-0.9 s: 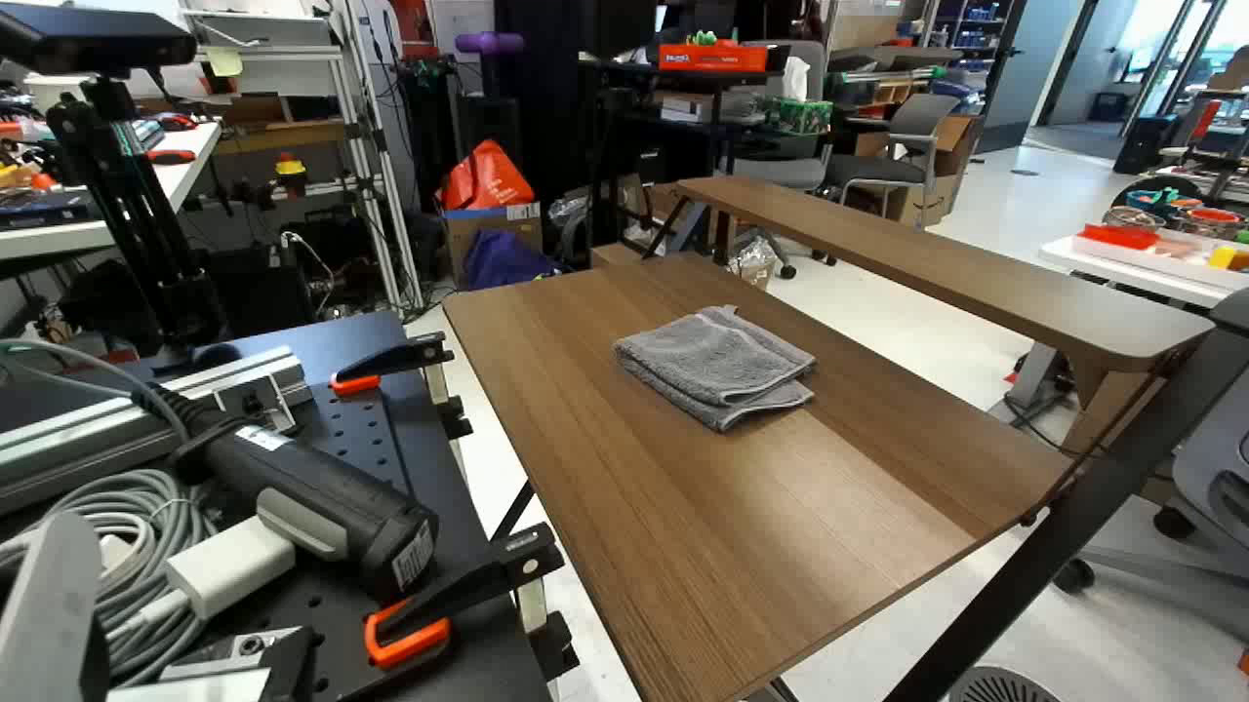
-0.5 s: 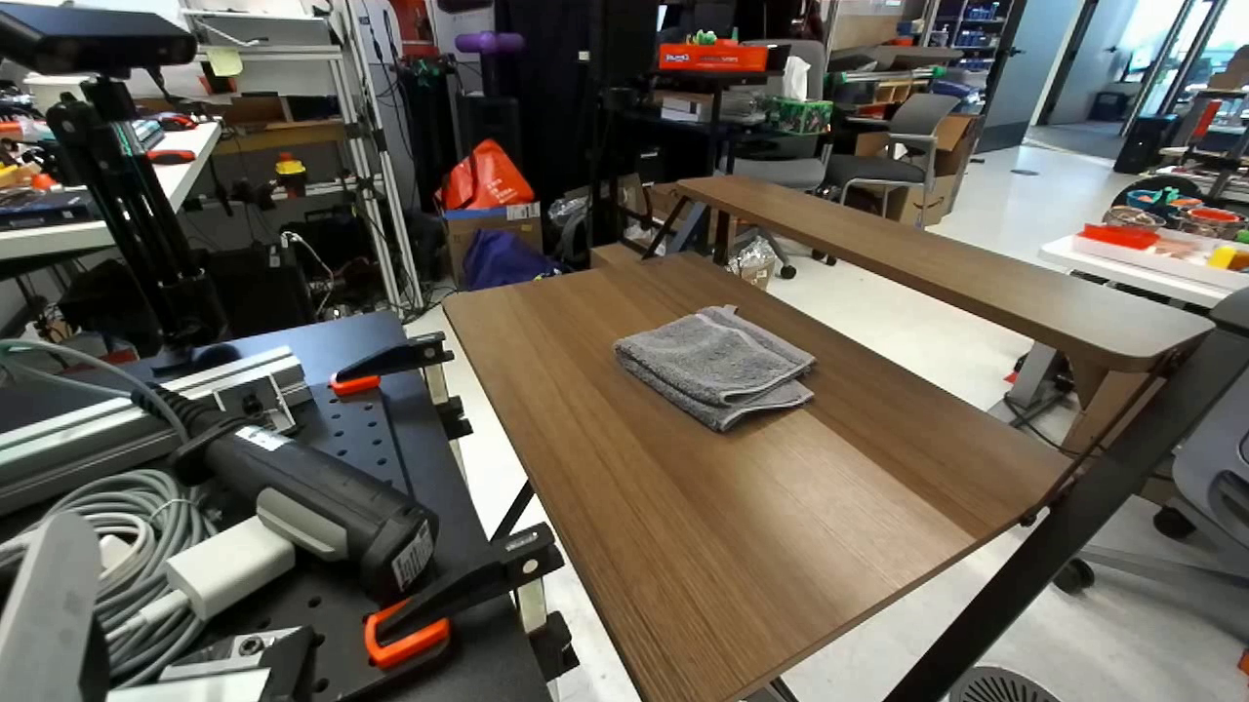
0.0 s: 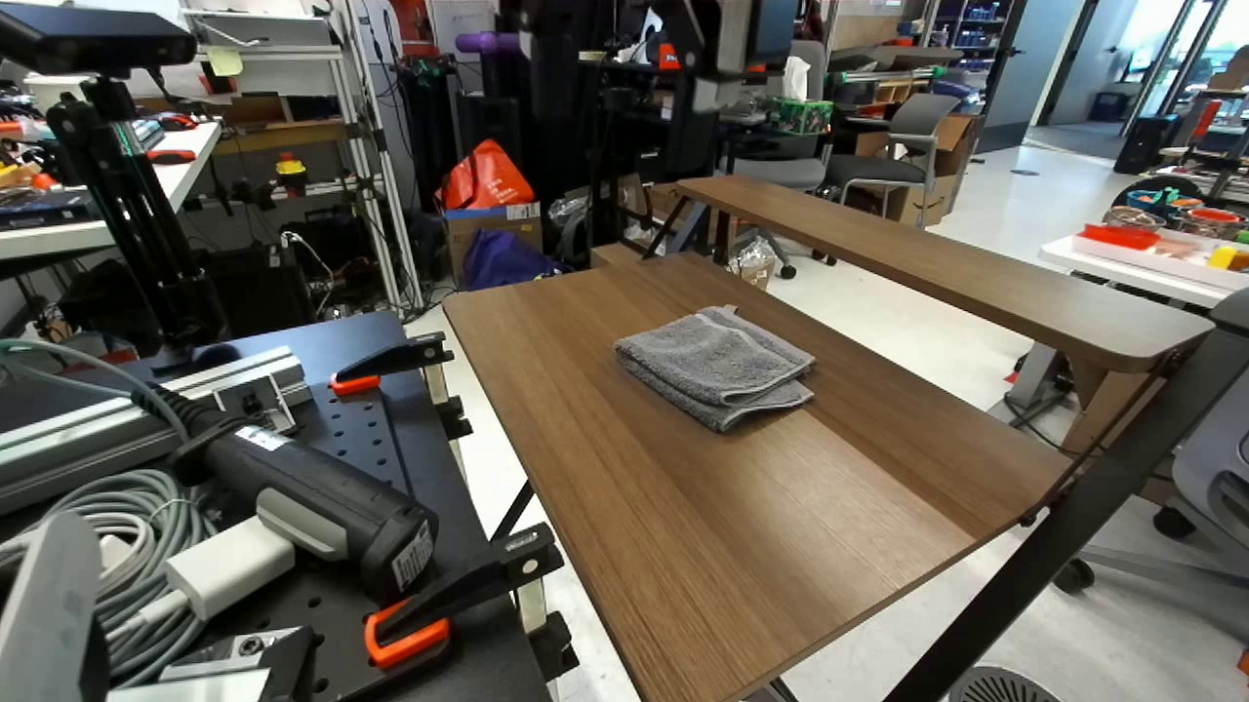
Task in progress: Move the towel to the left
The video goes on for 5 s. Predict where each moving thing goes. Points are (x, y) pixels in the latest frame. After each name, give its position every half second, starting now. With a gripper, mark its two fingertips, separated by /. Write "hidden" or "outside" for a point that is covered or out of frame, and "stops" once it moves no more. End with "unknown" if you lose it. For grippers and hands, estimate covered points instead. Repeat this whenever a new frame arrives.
gray folded towel: (714, 365) (714, 365) (714, 365) (714, 365) (714, 365) (714, 365) (714, 365) (713, 352) (680, 320) (659, 300) (650, 293)
gripper: (682, 166)/(559, 120) (753, 253)/(649, 209) (726, 321)/(644, 283) (732, 333)/(649, 294) (728, 339)/(647, 302) (748, 335)/(672, 306) (742, 354)/(674, 331) (739, 364)/(675, 348) (702, 331)/(642, 327) (674, 306)/(617, 310) (673, 293)/(617, 300)

